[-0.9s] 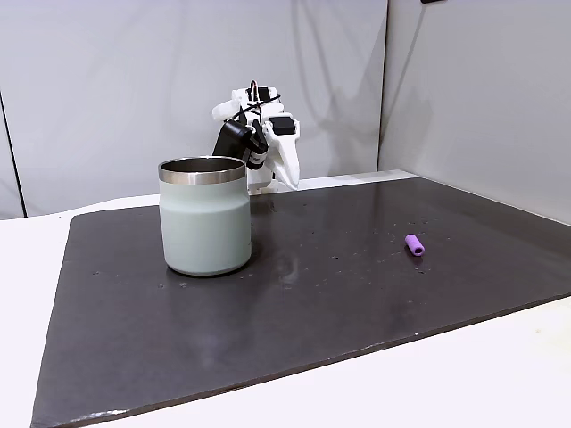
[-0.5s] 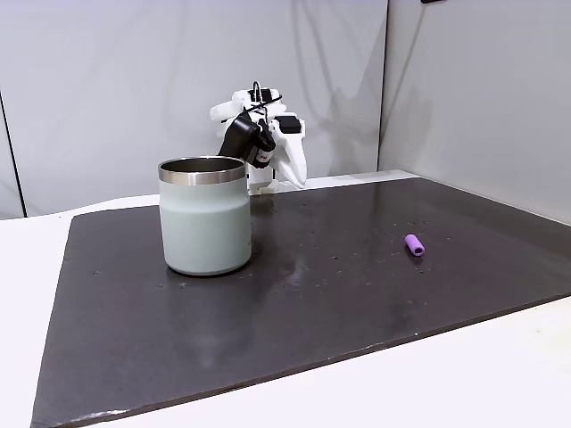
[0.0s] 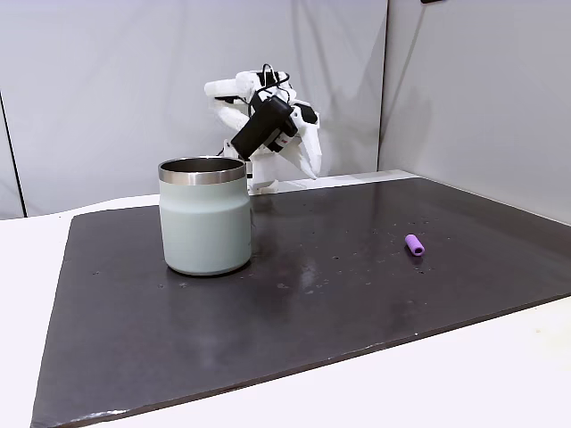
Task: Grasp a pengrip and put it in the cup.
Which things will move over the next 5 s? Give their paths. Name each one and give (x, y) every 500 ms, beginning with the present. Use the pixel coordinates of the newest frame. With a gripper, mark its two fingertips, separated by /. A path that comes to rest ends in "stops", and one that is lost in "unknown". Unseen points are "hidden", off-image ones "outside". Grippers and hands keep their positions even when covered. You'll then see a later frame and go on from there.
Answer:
purple pen grip: (414, 245) (414, 245) (414, 245) (414, 245) (414, 245) (414, 245) (413, 245) (406, 242) (396, 220) (355, 133) (257, 99)
white robot gripper: (315, 179)/(319, 175) (334, 198)/(338, 193) (352, 218)/(356, 214) (368, 234)/(376, 230) (379, 233)/(399, 228) (391, 232)/(423, 227) (399, 233)/(438, 227) (398, 241)/(421, 235) (391, 226)/(403, 220) (350, 137)/(362, 131) (252, 101)/(260, 99)

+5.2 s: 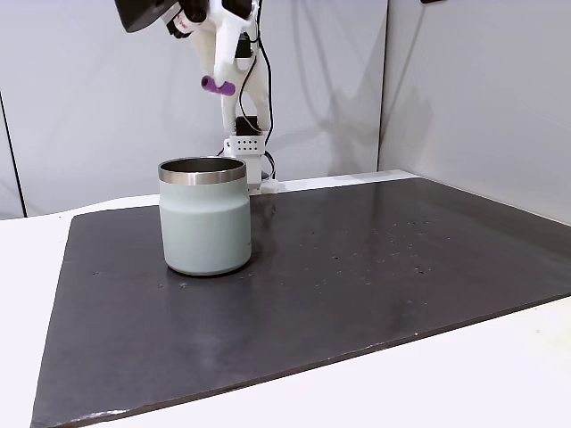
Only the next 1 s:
purple pen grip: (218, 86) (194, 134) hidden
white robot gripper: (212, 87)/(219, 86) (188, 136)/(195, 135) (179, 145)/(203, 136)

